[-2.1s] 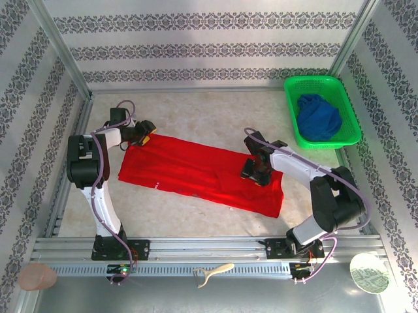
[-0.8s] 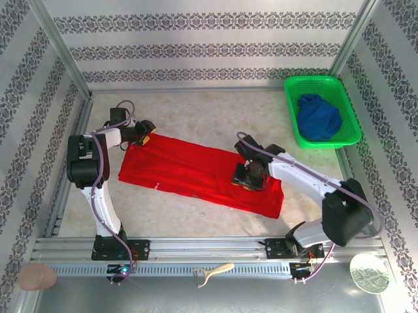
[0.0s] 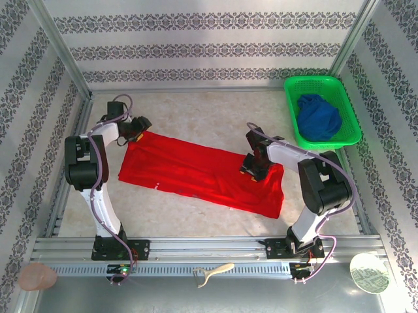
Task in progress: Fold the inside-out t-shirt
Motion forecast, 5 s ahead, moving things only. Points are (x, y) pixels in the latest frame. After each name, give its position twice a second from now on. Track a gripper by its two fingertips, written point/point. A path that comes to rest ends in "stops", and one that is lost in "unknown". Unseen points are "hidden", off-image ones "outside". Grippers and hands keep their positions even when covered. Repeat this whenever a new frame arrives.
robot's left gripper: (142, 134)/(150, 126) (137, 151)/(145, 143) (139, 131)/(147, 123) (143, 137)/(150, 129) (144, 143)/(152, 134) (145, 146)/(152, 138) (144, 145)/(152, 137) (145, 146)/(153, 139) (141, 144)/(151, 137) (143, 152)/(153, 147) (144, 153)/(154, 147)
robot's right gripper: (244, 173)/(252, 178) (251, 162)/(260, 168) (271, 149)/(287, 161) (268, 165)/(286, 177) (267, 167)/(284, 178) (269, 164)/(286, 176) (267, 165)/(284, 176) (262, 172)/(279, 181) (272, 181)/(272, 181) (265, 171)/(279, 179) (264, 178)/(272, 181)

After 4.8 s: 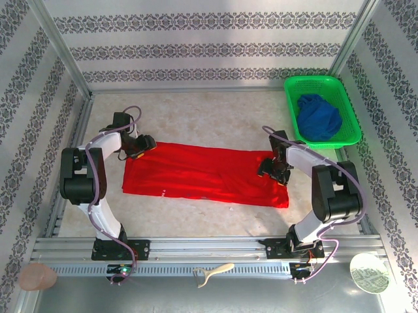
red t-shirt: (206, 173) (208, 173) (218, 173) (210, 173) (196, 174) (187, 175) (184, 175) stops
robot's left gripper: (144, 153)/(154, 147) (144, 154)/(154, 149) (157, 164)/(168, 159) (158, 157)/(169, 151) (156, 154)/(166, 148) (153, 149)/(162, 141) (148, 147)/(156, 138) (143, 139)/(149, 130) (178, 154)/(190, 155) (183, 163)/(197, 172) (185, 161)/(185, 161)
robot's right gripper: (262, 176)/(277, 182) (270, 177)/(270, 177) (280, 162)/(280, 162) (257, 157)/(257, 158) (222, 163)/(222, 163) (194, 159)/(194, 159) (170, 163)/(175, 164) (176, 144)/(194, 146) (218, 156)/(231, 163) (215, 157)/(228, 165) (213, 167)/(222, 171)

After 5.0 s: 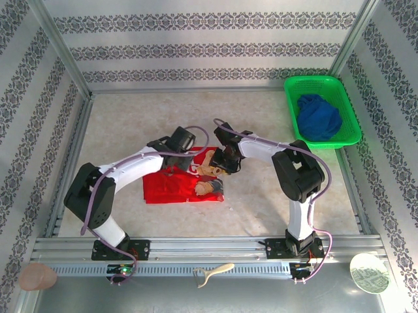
red t-shirt: (183, 175) (183, 175) (183, 175) (183, 175) (183, 175) (182, 176) (182, 177) (183, 177) (190, 173) (208, 170) (208, 170)
robot's left gripper: (183, 159)/(183, 159) (142, 149)/(156, 145) (140, 141)/(155, 135) (135, 141)/(154, 132) (132, 141)/(150, 131) (129, 140)/(146, 129) (146, 145)/(161, 134) (171, 185)/(188, 176) (163, 171)/(182, 161) (190, 125)/(207, 119) (179, 135)/(196, 127)
robot's right gripper: (214, 167)/(222, 171) (215, 167)/(223, 171) (212, 158)/(223, 162) (186, 179)/(199, 181) (183, 178)/(183, 178) (139, 203)/(152, 200) (207, 147)/(219, 150) (212, 156)/(220, 158) (230, 167)/(230, 167) (236, 197)/(248, 202) (223, 127)/(234, 131)

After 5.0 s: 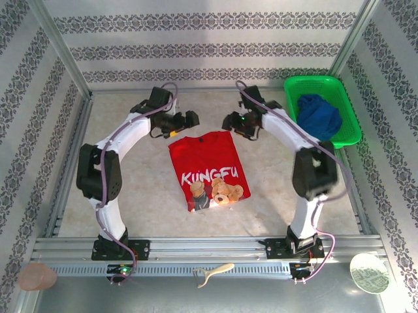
red t-shirt: (208, 170) (209, 170) (212, 166) (216, 162) (216, 163) (219, 166) (222, 169) (222, 169) (223, 168) (225, 166) (226, 165)
robot's left gripper: (179, 132)/(197, 124) (177, 144)/(194, 135) (178, 139)/(195, 130) (190, 152)/(207, 144) (201, 190)/(217, 183) (192, 198)/(209, 192) (174, 149)/(190, 141) (179, 135)/(195, 126) (180, 136)/(196, 127) (182, 136)/(198, 127) (187, 132)/(205, 129)
robot's right gripper: (226, 129)/(237, 134) (221, 135)/(227, 137) (234, 127)/(235, 127) (239, 146)/(244, 148) (240, 180)/(242, 181) (242, 189)/(243, 190) (246, 140)/(266, 152) (244, 133)/(255, 138) (246, 140)/(248, 141) (250, 132)/(262, 138) (251, 131)/(265, 138)

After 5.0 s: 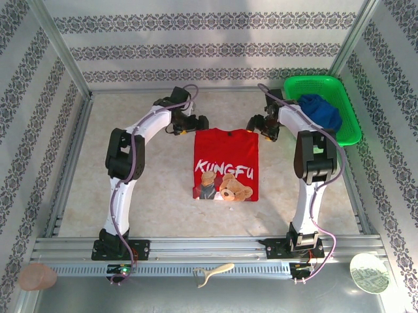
red t-shirt: (226, 165) (226, 165) (226, 165) (226, 166) (226, 166) (226, 163) (222, 145) (219, 126) (218, 129) (218, 150) (219, 146)
robot's left gripper: (187, 132)/(205, 129) (195, 139)/(212, 138) (196, 142)/(213, 141) (206, 145)/(217, 143) (212, 144)/(213, 144) (214, 143)/(214, 143) (206, 135)/(206, 135) (204, 81)/(204, 80) (195, 149)/(195, 149) (198, 140)/(198, 140) (198, 140)/(198, 140)
robot's right gripper: (251, 131)/(265, 138) (246, 137)/(260, 144) (245, 139)/(258, 146) (237, 141)/(249, 148) (243, 144)/(247, 147) (245, 145)/(245, 145) (238, 135)/(238, 135) (234, 80)/(234, 80) (236, 158)/(236, 158) (239, 144)/(239, 144) (238, 140)/(244, 146)

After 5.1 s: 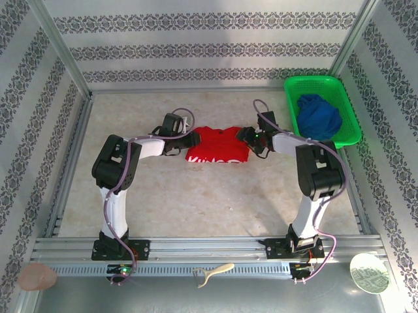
red t-shirt: (219, 145) (219, 145) (219, 147) (219, 147) (219, 145) (218, 145) (218, 145) (219, 145) (221, 146) (204, 139) (156, 119)
robot's left gripper: (194, 140)/(199, 139) (201, 125)/(210, 122) (205, 150)/(214, 146) (200, 127)/(208, 122) (201, 125)/(209, 119) (188, 122)/(198, 117) (182, 142)/(195, 136) (184, 143)/(197, 138) (195, 149)/(208, 144) (198, 151)/(200, 150) (131, 119)/(133, 119)
robot's right gripper: (239, 137)/(248, 145) (231, 138)/(232, 139) (235, 150)/(235, 150) (237, 131)/(237, 132) (238, 130)/(238, 132) (241, 135)/(241, 137) (241, 140)/(242, 141) (239, 143)/(240, 144) (240, 148)/(240, 149) (240, 139)/(243, 144) (255, 134)/(260, 143)

